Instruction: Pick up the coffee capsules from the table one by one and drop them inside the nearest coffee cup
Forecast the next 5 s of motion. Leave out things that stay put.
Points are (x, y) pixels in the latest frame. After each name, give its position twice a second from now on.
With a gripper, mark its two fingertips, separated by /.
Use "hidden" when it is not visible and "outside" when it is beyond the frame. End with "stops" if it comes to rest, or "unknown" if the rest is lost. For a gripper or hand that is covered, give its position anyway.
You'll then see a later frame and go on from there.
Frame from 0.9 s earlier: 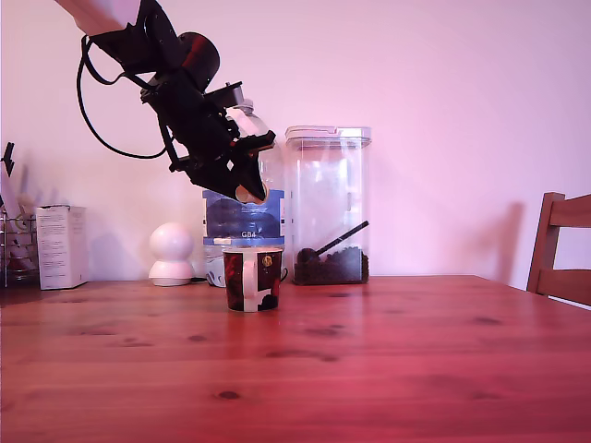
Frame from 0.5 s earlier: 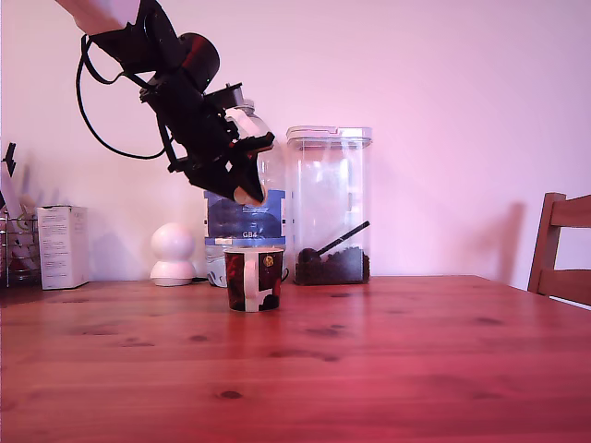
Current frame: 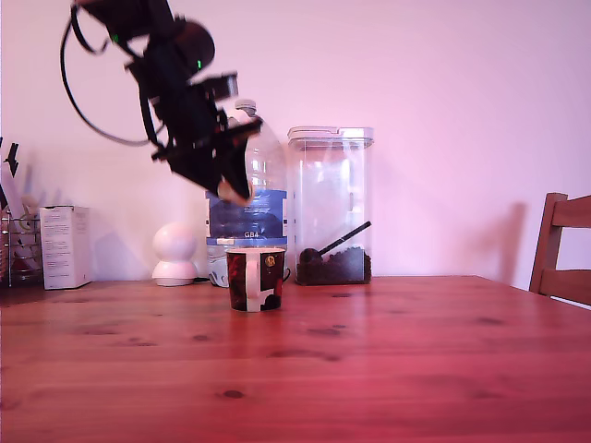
beige coffee capsule: (235, 191) (252, 181) (255, 189) (250, 220) (241, 224) hidden hidden hidden hidden hidden hidden
black robot gripper: (235, 201)/(248, 198) (251, 191)/(266, 188) (252, 199)/(268, 197) (245, 230)/(260, 228) (235, 234)/(251, 232) (231, 230)/(259, 228) (247, 215)/(266, 213) (265, 155)/(269, 154) (264, 64)/(269, 62) outside (148, 55)/(153, 51)

